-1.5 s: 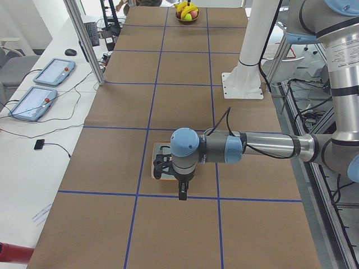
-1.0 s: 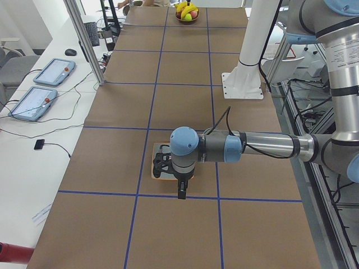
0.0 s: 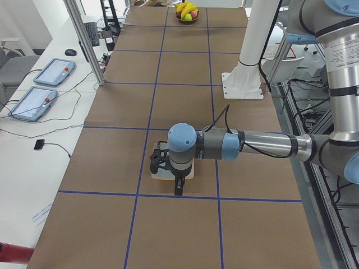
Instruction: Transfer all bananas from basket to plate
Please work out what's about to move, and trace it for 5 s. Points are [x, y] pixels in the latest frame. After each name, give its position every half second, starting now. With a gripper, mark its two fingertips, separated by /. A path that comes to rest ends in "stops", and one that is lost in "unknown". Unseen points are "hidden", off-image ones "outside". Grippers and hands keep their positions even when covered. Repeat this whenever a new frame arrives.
yellow banana: [187, 10] [186, 10] [186, 10] [186, 10] [185, 11] [184, 11] [179, 7] [173, 3] [168, 2] [162, 4] [157, 7]
robot's left gripper: [179, 191]/[182, 171] [180, 192]/[182, 172] [180, 192]/[183, 172] [180, 192]/[183, 172] [181, 193]/[183, 172] [181, 193]/[183, 173] [182, 194]/[184, 173] [181, 193]/[183, 172] [159, 175]/[168, 157] [146, 150]/[159, 135] [146, 124]/[157, 109]
robot's right gripper: [184, 3]/outside [184, 5]/[181, 0] [190, 9]/[184, 4] [192, 11]/[186, 7] [191, 11]/[188, 9] [189, 11]/[187, 9] [183, 7]/[181, 5] [175, 2]/[174, 0] outside outside outside

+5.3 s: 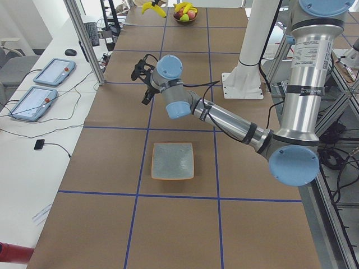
yellow banana: [154, 8] [154, 19] [157, 28] [162, 34] [167, 40] [170, 42] [171, 42] [171, 44] [171, 50] [168, 73] [168, 100]
robot's left gripper: [145, 100]/[154, 85] [154, 67]/[160, 52] [168, 56]/[174, 41] [177, 52]/[182, 38] [179, 50]/[185, 36] [181, 49]/[186, 37] [184, 47]/[189, 36] [186, 44]/[188, 39] [185, 49]/[187, 44] [182, 73]/[183, 68] [180, 110]/[182, 104]
robot's right gripper: [153, 6]/[155, 6] [153, 18]/[155, 18] [159, 28]/[161, 28] [166, 35]/[167, 36] [172, 38]/[172, 39] [174, 38]/[175, 39] [175, 37]/[175, 39] [175, 37]/[175, 38] [172, 31]/[172, 35] [163, 30]/[165, 31] [162, 26]/[163, 23]

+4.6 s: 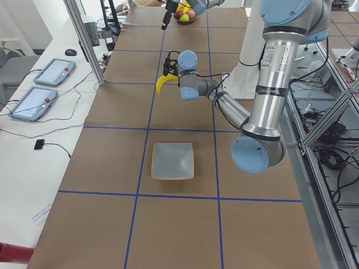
yellow banana: [168, 80] [168, 108] [169, 135] [169, 156] [170, 159] stops
robot's left gripper: [180, 82]/[182, 76] [182, 119]/[183, 113] [183, 146]/[185, 141] [179, 163]/[182, 157] [173, 168]/[179, 159] [165, 158]/[174, 144] [164, 152]/[173, 138] stops
robot's right gripper: [162, 30]/[164, 30] [164, 23]/[164, 19] [169, 13]/[167, 8] [175, 7]/[172, 2] [181, 5]/[177, 0] [185, 5]/[180, 1] [189, 7]/[182, 4] [190, 9]/[184, 5] [191, 10]/[186, 8] stops

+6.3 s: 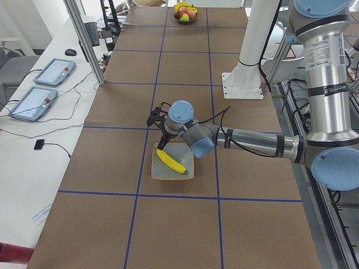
yellow banana: hidden hidden hidden [163, 16] [167, 28] [170, 40] [173, 42] [176, 41] [177, 41] [177, 50] [176, 63]
robot's left gripper: [161, 146]/[170, 131] [153, 124]/[160, 108] [156, 92]/[162, 77] [167, 65]/[172, 50] [174, 55]/[179, 40] [179, 50]/[185, 36] [181, 49]/[186, 35] [183, 49]/[189, 36] [187, 46]/[189, 40] [186, 48]/[188, 42] [183, 63]/[185, 58]
robot's right gripper: outside outside [163, 7]/[164, 6] [157, 16]/[158, 17] [159, 30]/[161, 31] [168, 41]/[169, 42] [175, 42]/[176, 44] [176, 40]/[177, 43] [176, 40]/[177, 42] [173, 30]/[174, 36] [164, 29]/[167, 32]

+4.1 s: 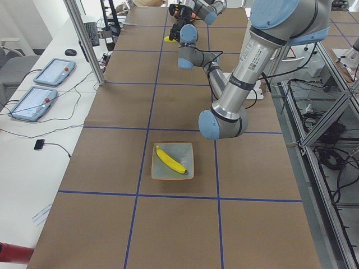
yellow banana: [177, 41] [177, 51] [175, 68] [171, 95] [169, 123] [170, 135] [171, 146] [172, 155] stops
robot's left gripper: [187, 46]/[189, 40] [186, 49]/[188, 43] [182, 68]/[184, 62] [172, 99]/[175, 94] [173, 129]/[177, 124] [176, 150]/[180, 145] [175, 158]/[182, 150] [174, 149]/[184, 138] [171, 139]/[180, 127] stops
robot's right gripper: [176, 39]/[177, 42] [172, 30]/[173, 36] [163, 29]/[166, 31] [162, 26]/[164, 25] [168, 18]/[168, 14] [172, 10]/[169, 6] [172, 7]/[170, 3] [174, 6]/[171, 1] [178, 5]/[175, 1] stops

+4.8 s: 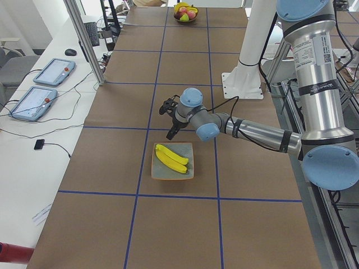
yellow banana: [181, 6] [181, 6] [181, 6] [181, 6] [176, 3] [171, 0] hidden hidden hidden hidden [155, 17]
robot's left gripper: [170, 138]/[180, 126] [170, 138]/[180, 126] [170, 138]/[180, 126] [170, 138]/[180, 126] [170, 138]/[179, 126] [170, 138]/[180, 126] [166, 127]/[174, 114] [166, 102]/[172, 88] [170, 80]/[176, 66] [174, 66]/[179, 52] [178, 56]/[183, 43]
robot's right gripper: [179, 4]/[175, 1] [182, 6]/[178, 4] [183, 6]/[179, 5] [183, 7]/[180, 6] [182, 6]/[180, 5] outside outside outside outside outside [155, 11]/[158, 12]

